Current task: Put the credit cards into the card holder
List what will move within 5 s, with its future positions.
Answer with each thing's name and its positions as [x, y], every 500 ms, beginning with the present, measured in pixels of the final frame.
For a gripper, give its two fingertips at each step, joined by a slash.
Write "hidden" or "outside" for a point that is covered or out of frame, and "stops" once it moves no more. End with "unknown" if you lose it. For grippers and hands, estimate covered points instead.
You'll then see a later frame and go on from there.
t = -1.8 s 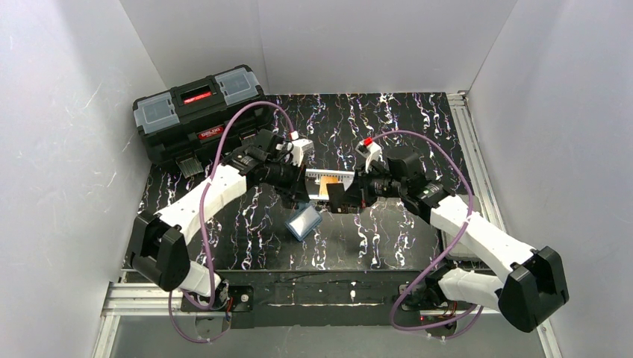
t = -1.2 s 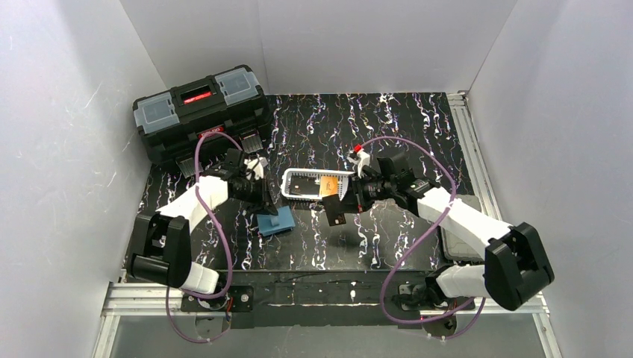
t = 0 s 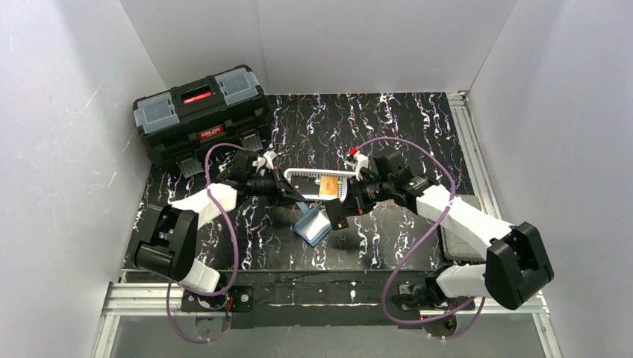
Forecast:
blue card holder: [314, 225] [309, 227] [303, 229] stops
black credit card: [336, 215] [336, 227] [336, 239] [333, 246] [329, 247] [328, 246] [318, 236] [311, 236] [306, 229] stops
left gripper: [300, 203]/[303, 200] [288, 210]/[291, 207] [277, 217]/[280, 214] [274, 219]/[277, 217] [274, 219]/[277, 217] [274, 219]/[277, 217] [274, 219]/[277, 217] [277, 217]/[283, 212] [278, 217]/[286, 210] [280, 220]/[287, 212] [283, 224]/[290, 214]
right gripper: [342, 209]/[344, 213] [341, 216]/[344, 220] [340, 227]/[344, 230] [336, 235]/[340, 238] [331, 235]/[336, 238] [330, 234]/[335, 237] [321, 225]/[326, 228] [314, 225]/[319, 228] [309, 220]/[314, 223] stops

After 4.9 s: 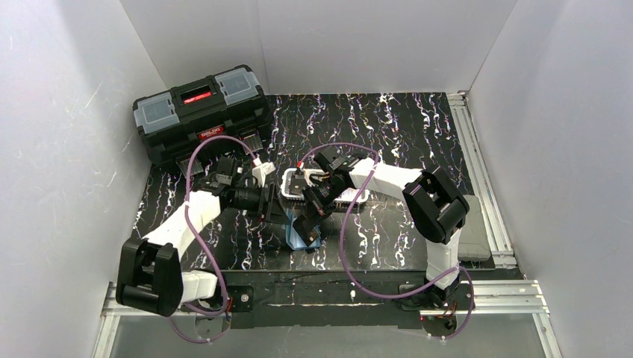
black credit card: [306, 229] [306, 229] [307, 229] [307, 229] [308, 229] [308, 228] [306, 228] [306, 229] [313, 234] [327, 243] [328, 245]
left gripper: [282, 222]/[289, 214] [288, 229]/[295, 218] [294, 239]/[301, 229] [290, 235]/[298, 226] [287, 233]/[294, 225] [287, 233]/[294, 225] [287, 232]/[295, 225] [285, 231]/[292, 225] [283, 230]/[289, 226] stops
right gripper: [309, 221]/[314, 223] [309, 221]/[314, 223] [309, 221]/[314, 223] [309, 221]/[314, 223] [310, 220]/[315, 223] [310, 220]/[314, 222] [308, 220]/[313, 222] [308, 220]/[313, 222] [315, 224]/[320, 227] [329, 232]/[334, 235] [330, 234]/[335, 237]

